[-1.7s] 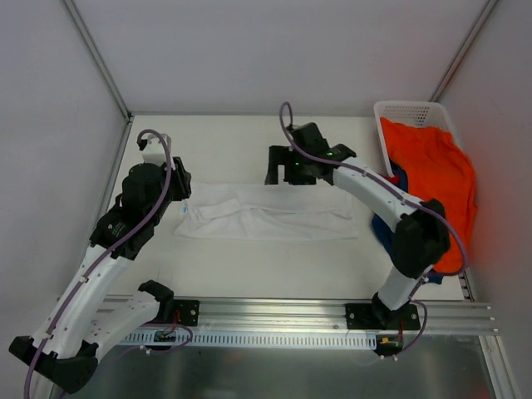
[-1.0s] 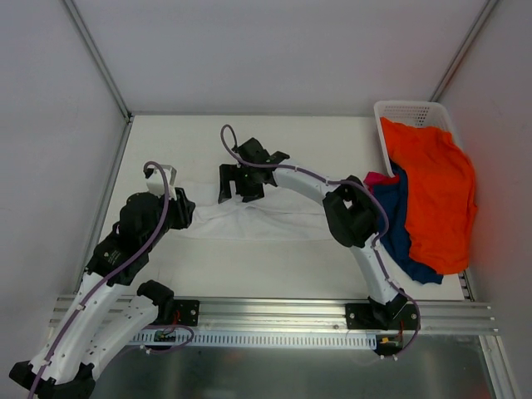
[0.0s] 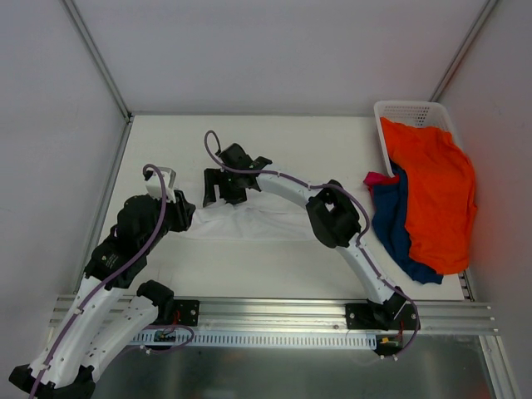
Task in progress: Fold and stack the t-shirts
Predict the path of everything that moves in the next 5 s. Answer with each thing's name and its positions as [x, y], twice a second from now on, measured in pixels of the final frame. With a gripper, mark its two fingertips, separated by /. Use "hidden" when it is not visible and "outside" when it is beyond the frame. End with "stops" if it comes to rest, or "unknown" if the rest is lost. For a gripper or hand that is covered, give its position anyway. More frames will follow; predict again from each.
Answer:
white t-shirt: [267, 212] [268, 212] [269, 213] [268, 214] [267, 213] [267, 208] [271, 192] [275, 179] [278, 178] [278, 180] [275, 183]
robot's left gripper: [186, 204]/[194, 205] [189, 205]/[196, 207] [190, 206]/[197, 207] [201, 202]/[206, 202] [214, 203]/[215, 202] [217, 190]/[217, 190] [238, 154]/[240, 153] [248, 112]/[263, 103] [287, 124]/[301, 124] [323, 204]/[338, 205] [313, 218]/[324, 220]
robot's right gripper: [205, 206]/[226, 205] [219, 212]/[219, 212] [215, 227]/[238, 222] [237, 208]/[265, 198] [293, 236]/[321, 227] [325, 238]/[353, 231] [331, 236]/[360, 230] [322, 248]/[351, 243] [322, 249]/[351, 245] [344, 255]/[371, 254] [354, 255]/[381, 255]

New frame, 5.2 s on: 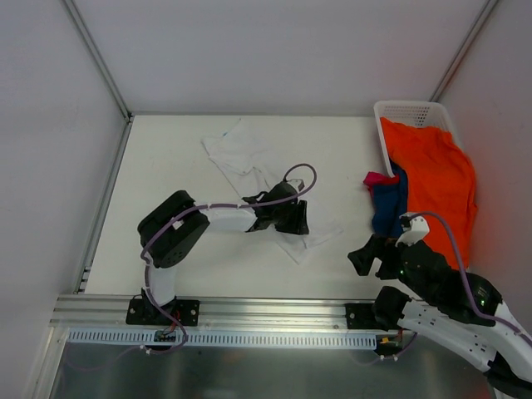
white t-shirt: [269, 190] [255, 203] [241, 217] [241, 218] [241, 218] [241, 218] [241, 218] [241, 219] [242, 221] [242, 221] [243, 213]
robot's left gripper: [295, 232]/[306, 234] [245, 263]/[258, 265] [213, 248]/[233, 251] [203, 266]/[223, 266] [190, 295]/[213, 291] [187, 295]/[206, 291] [190, 293]/[206, 290] [191, 293]/[205, 290] [201, 287]/[206, 286] [209, 283]/[210, 283] [220, 264]/[220, 264]
robot's right gripper: [351, 254]/[378, 253] [330, 246]/[358, 244] [320, 247]/[348, 245] [289, 278]/[315, 273] [258, 286]/[286, 280] [247, 288]/[269, 283] [246, 288]/[257, 286] [256, 291]/[256, 291] [262, 293]/[262, 293] [260, 288]/[260, 288] [264, 268]/[264, 268]

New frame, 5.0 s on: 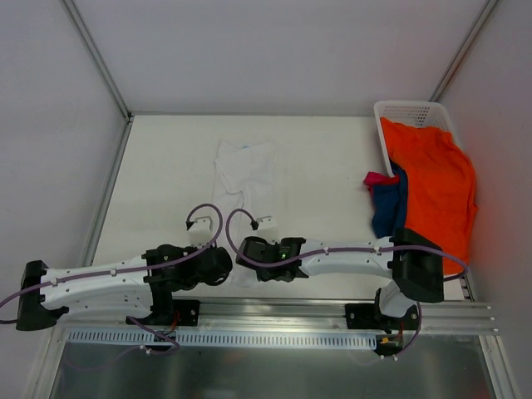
white t-shirt: [243, 213] [243, 198] [243, 193] [242, 190] [244, 187] stops
robot's left gripper: [219, 266]/[220, 266] [211, 237]/[211, 237] [214, 212]/[215, 212] [224, 197]/[225, 197] [229, 190]/[230, 190] [213, 194]/[241, 188] [210, 184]/[239, 178] [196, 188]/[226, 182] [194, 192]/[224, 186] [194, 198]/[224, 193] [194, 199]/[224, 194]
robot's right gripper: [264, 269]/[264, 269] [261, 239]/[261, 239] [262, 217]/[262, 217] [259, 206]/[259, 206] [266, 196]/[266, 196] [259, 196]/[285, 195] [262, 189]/[289, 188] [246, 193]/[246, 193] [247, 212]/[247, 212] [248, 215]/[248, 215] [251, 212]/[251, 212]

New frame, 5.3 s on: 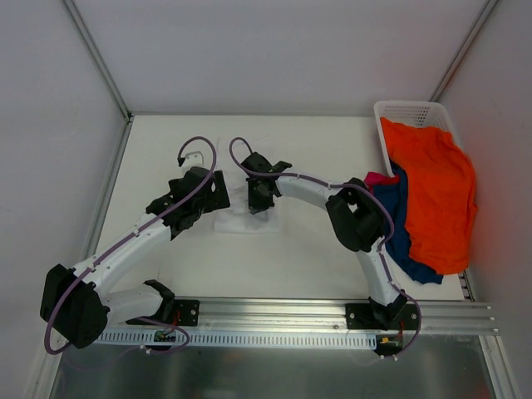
white t-shirt: [246, 185] [246, 180] [246, 180] [246, 180] [246, 180] [246, 180] [246, 181] [246, 183] [248, 187] [256, 188] [258, 177]
robot's left gripper: [194, 200]/[223, 195] [194, 201]/[223, 196] [194, 204]/[224, 199] [201, 213]/[229, 207] [205, 225]/[229, 216] [211, 221]/[231, 210] [216, 221]/[233, 209] [222, 223]/[224, 222] [224, 227]/[225, 226] [224, 218]/[225, 218] [233, 189]/[233, 189]
robot's right gripper: [254, 211]/[254, 211] [253, 201]/[253, 201] [241, 140]/[265, 143] [278, 171]/[305, 172] [279, 209]/[301, 215] [267, 202]/[284, 212] [274, 213]/[275, 214] [275, 215]/[275, 215] [280, 223]/[280, 223] [286, 218]/[286, 218] [280, 197]/[280, 197]

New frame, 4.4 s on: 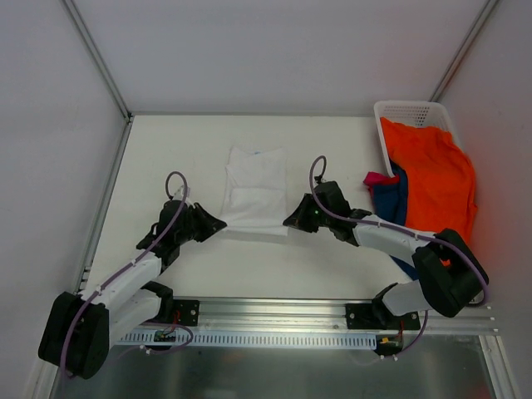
white t-shirt: [256, 191] [257, 180] [259, 168] [260, 142] [251, 134] [247, 129] [246, 125] stops
robot's left gripper: [223, 223]/[224, 222] [230, 196]/[231, 196] [242, 170]/[243, 169] [244, 145]/[245, 144] [228, 135]/[229, 135] [218, 125]/[218, 124] [217, 106]/[218, 106] [216, 115]/[227, 106] [213, 118]/[226, 108] [212, 134]/[224, 122] [228, 160]/[244, 155]
robot's right gripper: [285, 222]/[285, 222] [283, 205]/[283, 205] [279, 170]/[279, 170] [281, 133]/[281, 133] [268, 120]/[268, 120] [256, 113]/[256, 113] [267, 106]/[267, 106] [269, 102]/[281, 110] [268, 103]/[286, 112] [253, 98]/[254, 99] [258, 120]/[258, 120]

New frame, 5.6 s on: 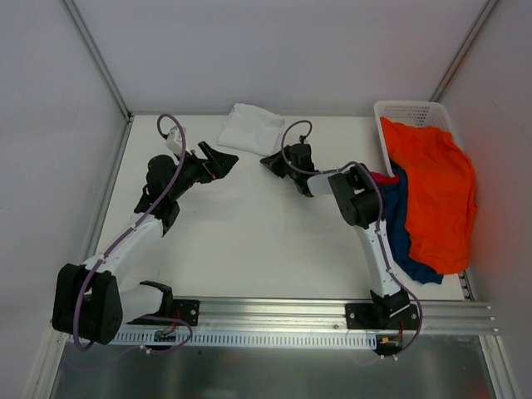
white t-shirt: [251, 130] [251, 130] [251, 130] [254, 129] [264, 126] [265, 126] [220, 130] [180, 132] [161, 135] stops
robot's left gripper: [218, 160]/[236, 156] [203, 159]/[225, 155] [208, 135]/[222, 124] [204, 141]/[220, 129] [235, 140]/[252, 131] [243, 141]/[244, 141] [196, 142]/[196, 142] [149, 138]/[150, 138] [130, 140]/[131, 139] [115, 161]/[130, 141] [129, 123]/[140, 105]
robot's right gripper: [261, 160]/[261, 160] [256, 222]/[257, 222] [301, 246]/[305, 246] [321, 246]/[326, 246] [331, 246]/[336, 246] [339, 247]/[345, 248] [336, 251]/[341, 251] [336, 253]/[341, 253] [337, 254]/[343, 254] [340, 257]/[346, 257] [340, 261]/[346, 261]

